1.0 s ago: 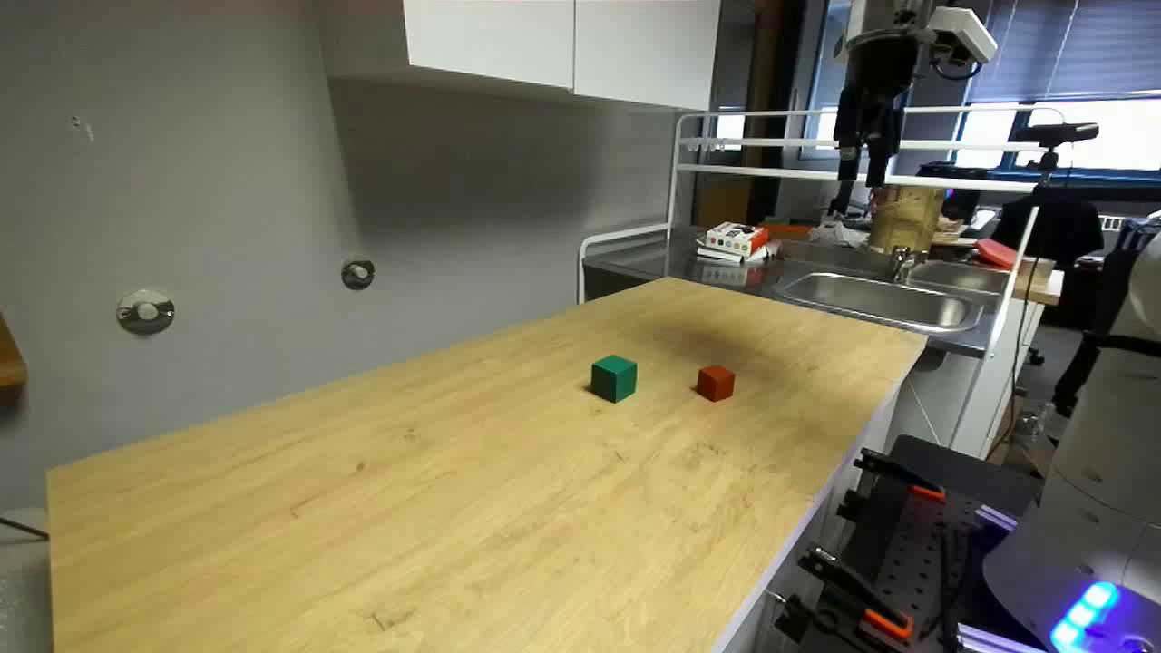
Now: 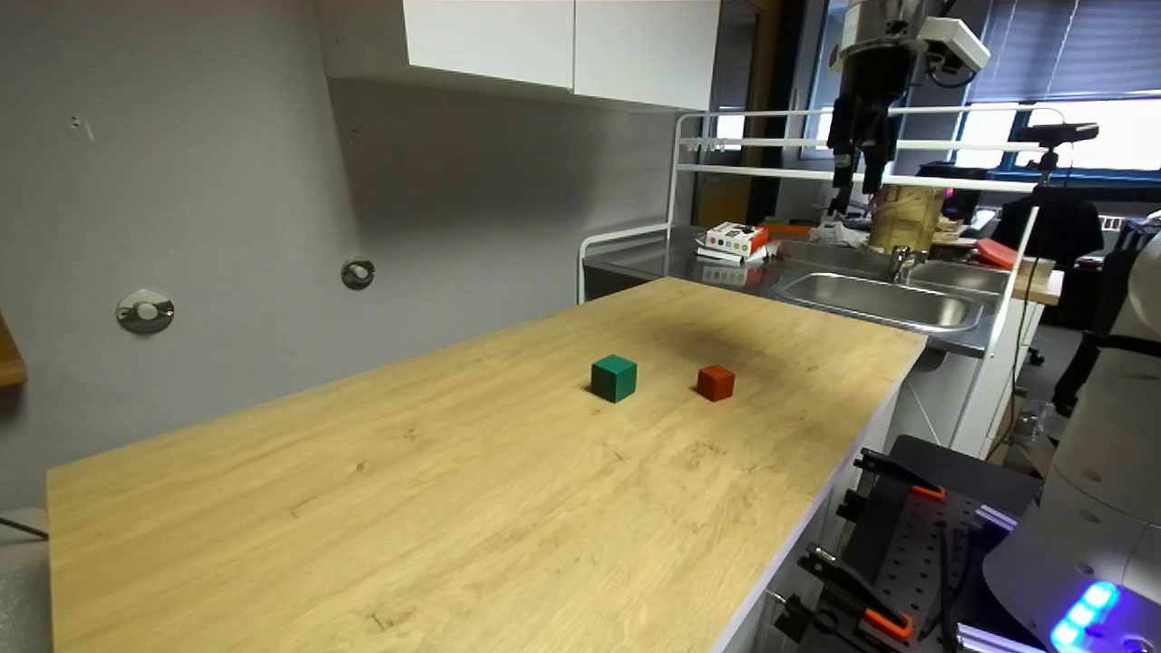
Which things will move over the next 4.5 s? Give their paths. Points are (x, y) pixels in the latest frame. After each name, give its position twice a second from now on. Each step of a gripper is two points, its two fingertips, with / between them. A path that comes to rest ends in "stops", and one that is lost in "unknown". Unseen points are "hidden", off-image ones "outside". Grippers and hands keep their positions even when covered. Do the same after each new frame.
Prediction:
red cube: (715, 383) (715, 383) (715, 383) (715, 383) (715, 383) (707, 374) (679, 348) (646, 334) (626, 334) (613, 339)
gripper: (872, 196)/(842, 190) (818, 246)/(783, 243) (771, 318)/(730, 315) (752, 357)/(709, 355) (742, 368)/(699, 370) (728, 375)/(707, 376) (698, 348)/(676, 350) (658, 325)/(636, 327) (633, 325)/(611, 328) (624, 333)/(602, 336)

